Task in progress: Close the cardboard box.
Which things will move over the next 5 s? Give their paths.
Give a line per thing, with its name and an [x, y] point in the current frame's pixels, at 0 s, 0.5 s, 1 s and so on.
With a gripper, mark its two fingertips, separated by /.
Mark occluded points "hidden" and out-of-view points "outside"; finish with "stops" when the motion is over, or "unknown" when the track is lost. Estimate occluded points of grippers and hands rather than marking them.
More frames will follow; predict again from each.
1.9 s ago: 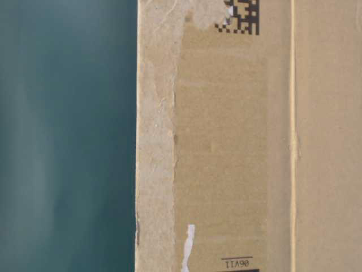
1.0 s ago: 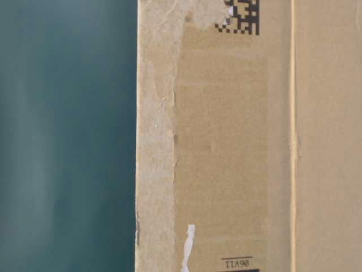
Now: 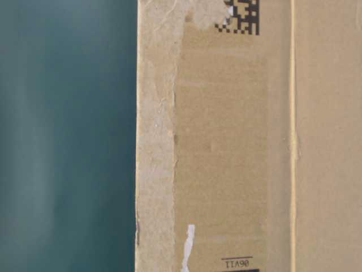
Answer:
left gripper: outside outside outside outside outside [206, 167]/[204, 165] [221, 161]/[220, 159] [224, 161]/[222, 158] [225, 163]/[224, 161] stops
right gripper: outside outside [66, 6]/[63, 7] [73, 10]/[71, 11] [83, 15]/[81, 16] [89, 18]/[87, 19] [90, 18]/[87, 19] [83, 18]/[80, 19] [87, 32]/[81, 34] outside outside

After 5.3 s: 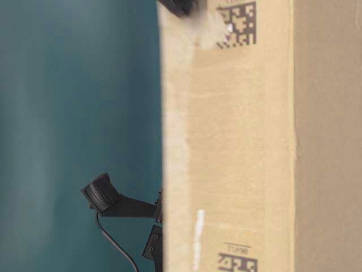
brown cardboard box: [274, 137] [275, 138] [277, 139] [278, 139] [278, 139] [276, 139] [273, 139] [278, 139] [294, 138] stops
left gripper: [226, 165]/[225, 163] [197, 156]/[194, 154] [168, 147]/[164, 144] [139, 138]/[133, 134] [163, 153]/[159, 150] [179, 156]/[176, 153] [175, 159]/[172, 156] [193, 176]/[190, 171] [237, 192]/[233, 187] [240, 195]/[236, 189] [241, 205]/[237, 198]
right gripper: [193, 14]/[184, 17] [215, 25]/[207, 28] [237, 36]/[229, 40] [259, 47]/[252, 51] [260, 48]/[252, 52] [260, 48]/[252, 52] [259, 49]/[252, 53] [259, 50]/[252, 54] [258, 51]/[250, 55] [253, 55]/[245, 59] [249, 58]/[242, 62]

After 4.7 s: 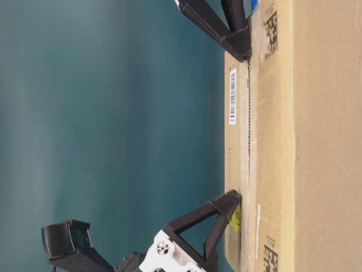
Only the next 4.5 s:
left gripper: [241, 197]/[236, 191] [242, 209]/[237, 202] [245, 216]/[239, 210] [248, 223]/[240, 218] [250, 229]/[242, 225] [251, 227]/[242, 223] stops

